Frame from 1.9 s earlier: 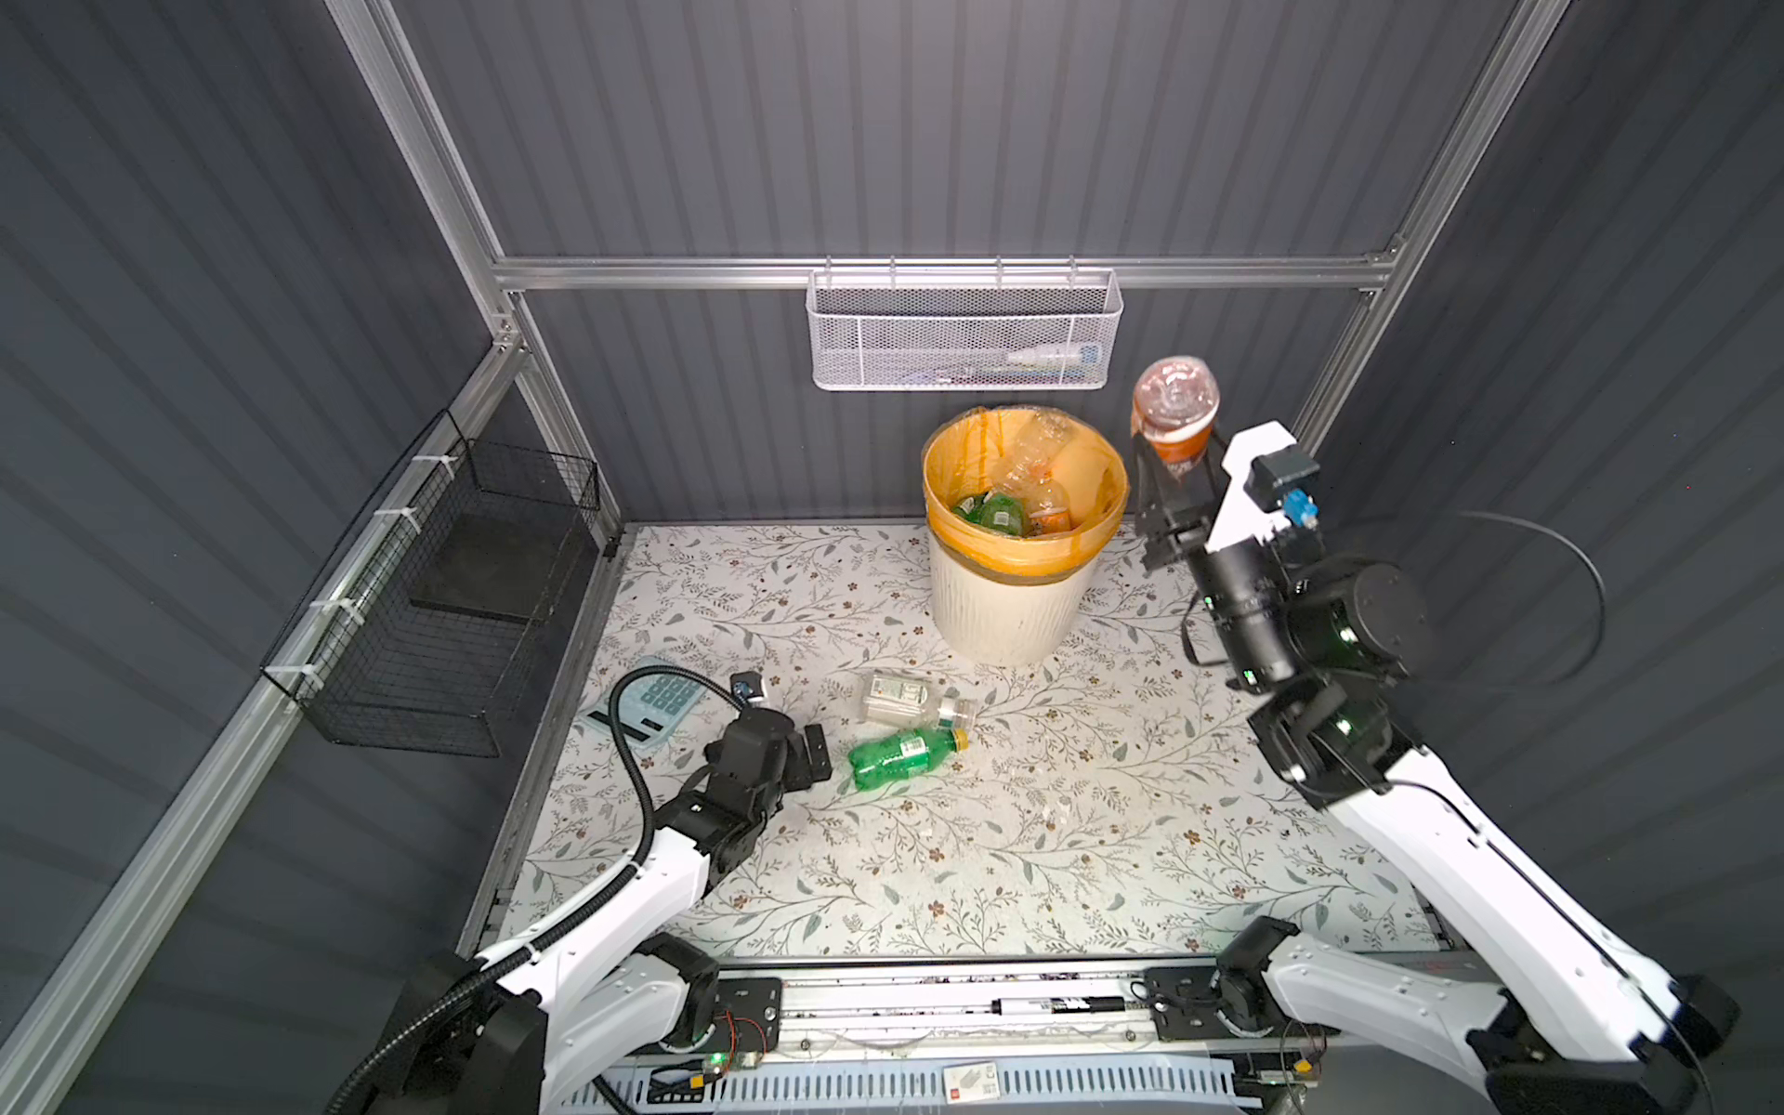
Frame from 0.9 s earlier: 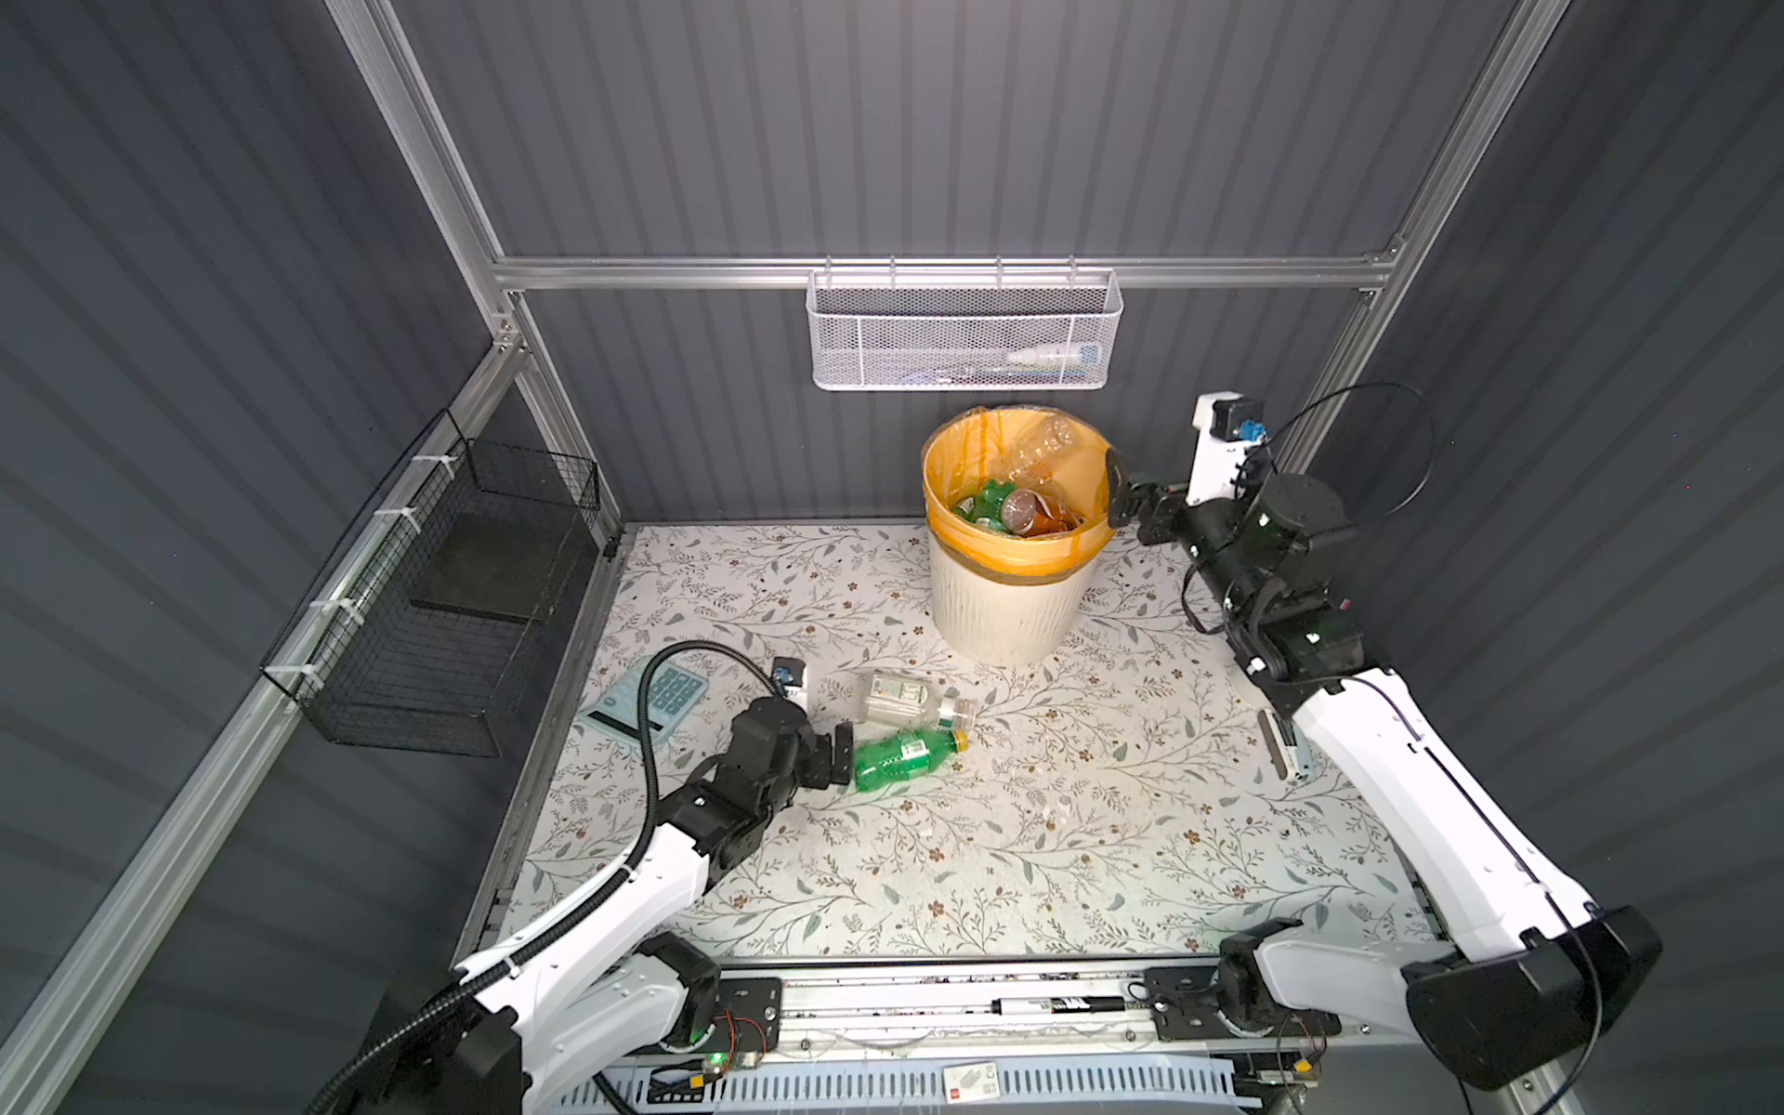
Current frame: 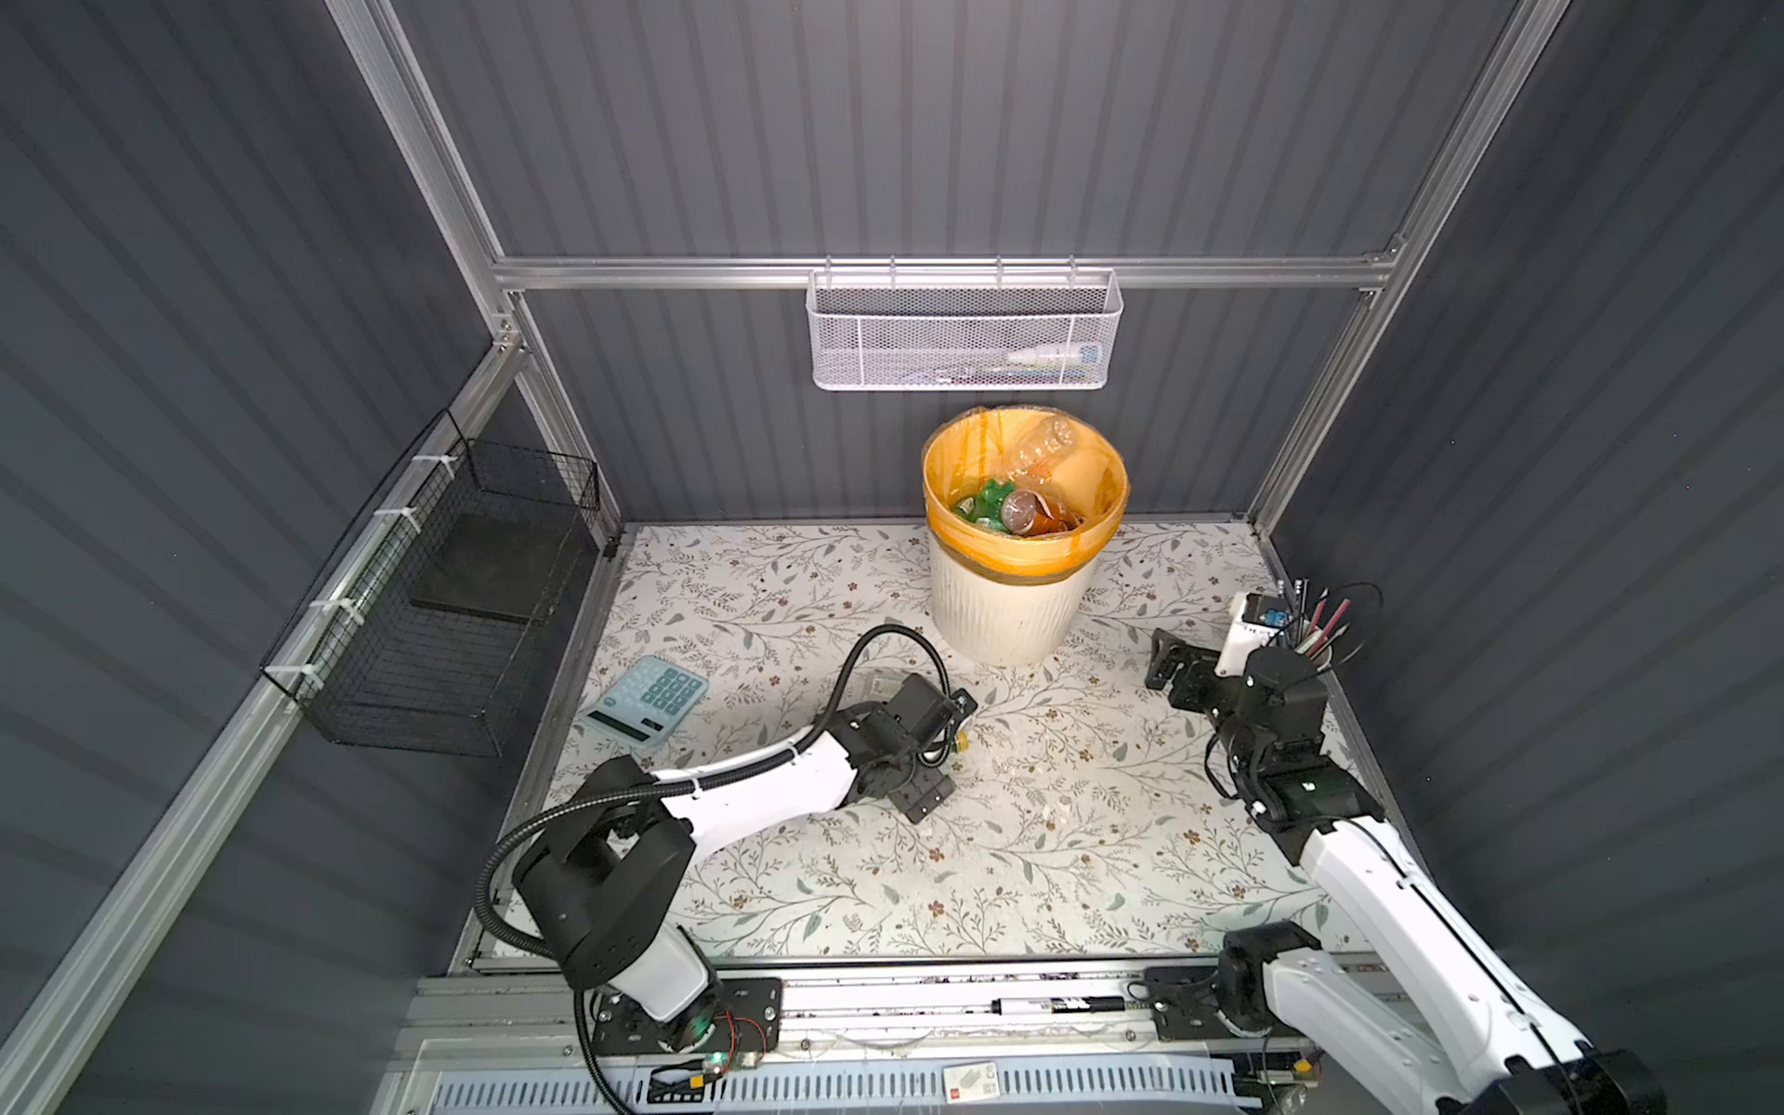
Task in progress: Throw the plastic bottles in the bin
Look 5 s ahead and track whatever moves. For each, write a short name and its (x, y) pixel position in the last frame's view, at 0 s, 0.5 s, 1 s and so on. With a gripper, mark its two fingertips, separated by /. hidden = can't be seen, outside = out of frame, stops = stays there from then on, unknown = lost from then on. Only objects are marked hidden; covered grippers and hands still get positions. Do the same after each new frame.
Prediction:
green bottle with yellow cap: (914, 761) (909, 770) (930, 711) (905, 551) (992, 405) (983, 435) (973, 460) stops
robot's left gripper: (892, 735)/(934, 788) (898, 758)/(924, 797) (907, 738)/(933, 773) (876, 537)/(924, 563) (968, 362)/(1028, 385) (938, 419)/(1013, 447) (852, 561)/(926, 581) (707, 705)/(777, 685) (697, 745)/(765, 719) stops
robot's right gripper: (1156, 633)/(1229, 647) (1166, 640)/(1237, 658) (1167, 641)/(1237, 660) (1174, 636)/(1243, 656) (1178, 632)/(1248, 651) (1174, 632)/(1242, 649) (1118, 645)/(1181, 650) (941, 678)/(993, 638) (884, 710)/(921, 660) (893, 738)/(920, 688) (894, 732)/(910, 702)

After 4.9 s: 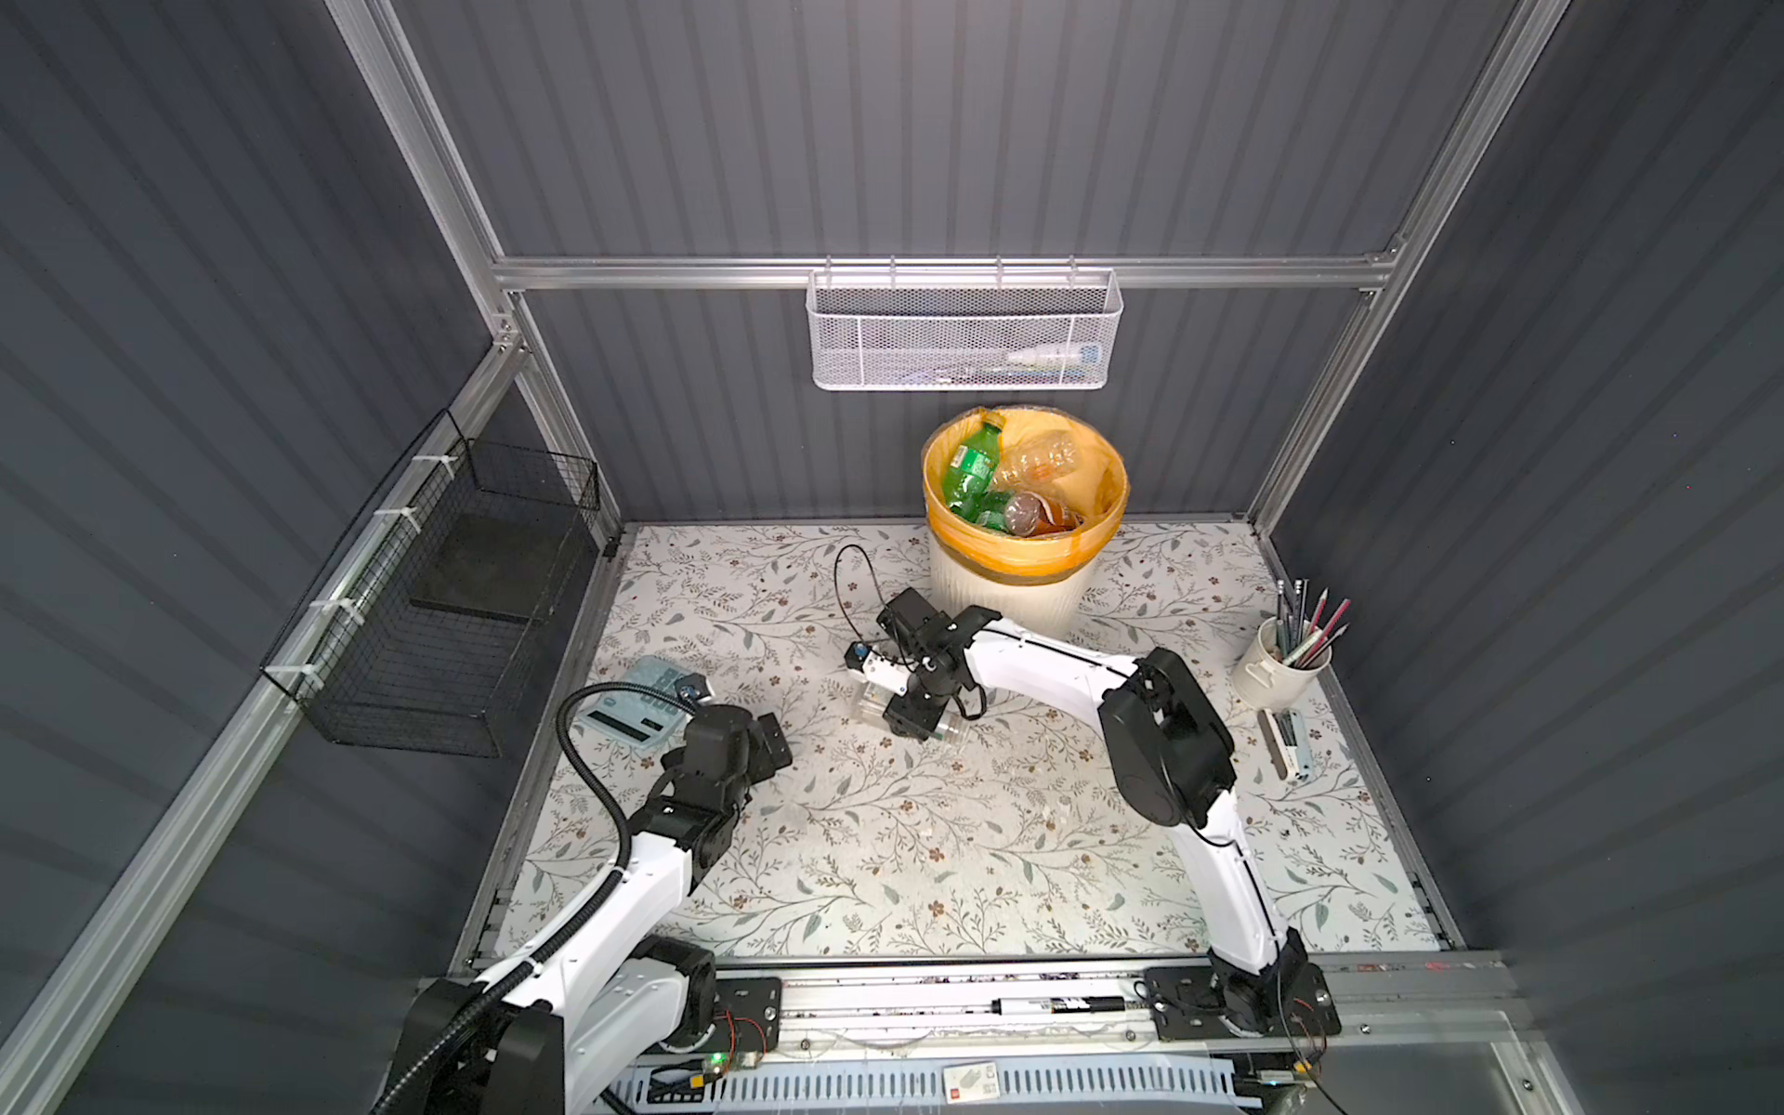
clear square plastic bottle: (903, 705) (923, 641) (1015, 505) (1207, 376) (1092, 441) (1019, 484) stops
robot's left gripper: (702, 747)/(769, 721) (705, 747)/(772, 721) (710, 748)/(775, 721) (715, 746)/(780, 719) (717, 746)/(781, 719) (723, 746)/(786, 720) (714, 744)/(778, 718) (683, 719)/(753, 695) (651, 715)/(723, 688) (655, 705)/(725, 682) (658, 701)/(726, 683)
robot's right gripper: (894, 733)/(909, 702) (911, 661)/(934, 634) (999, 538)/(1037, 508) (1144, 408)/(1206, 373) (1019, 432)/(1086, 406) (1110, 421)/(1198, 399) (1145, 591)/(1225, 583) (1162, 663)/(1235, 668) (1157, 648)/(1227, 654) (1140, 645)/(1206, 645) (1162, 660)/(1229, 667)

